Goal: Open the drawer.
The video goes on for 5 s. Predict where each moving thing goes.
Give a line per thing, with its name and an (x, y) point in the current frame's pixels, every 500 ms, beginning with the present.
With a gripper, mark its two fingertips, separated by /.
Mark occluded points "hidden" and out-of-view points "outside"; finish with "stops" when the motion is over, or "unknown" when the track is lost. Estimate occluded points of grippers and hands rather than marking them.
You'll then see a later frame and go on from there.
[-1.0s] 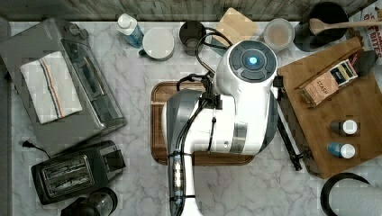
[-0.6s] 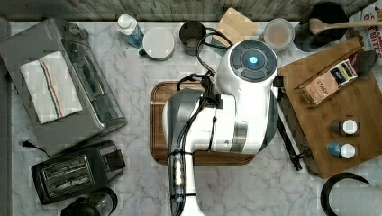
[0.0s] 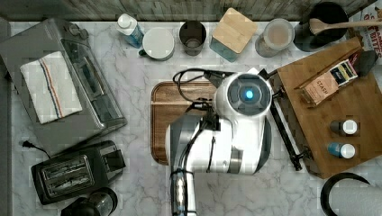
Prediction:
wooden drawer with black handle: (320, 111) (320, 111) (320, 111) (320, 111) (320, 111) (320, 111) (320, 111) (320, 111) (320, 111) (315, 114) (305, 119)
gripper: (239, 109)/(210, 105) (250, 122)/(223, 131) (276, 116)/(251, 130) (298, 126)/(272, 136) (297, 130)/(271, 140) (291, 126)/(266, 133) (288, 125)/(264, 132) (287, 124)/(263, 131) (287, 122)/(264, 130) (282, 125)/(261, 137) (268, 132)/(246, 139)

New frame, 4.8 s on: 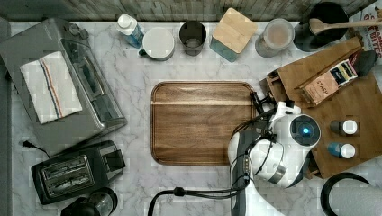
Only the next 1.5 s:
wooden drawer with black handle: (312, 115) (294, 124) (276, 132) (276, 132)
gripper: (276, 130)/(255, 140) (252, 138)/(229, 146) (234, 145)/(211, 152) (233, 146)/(209, 150)

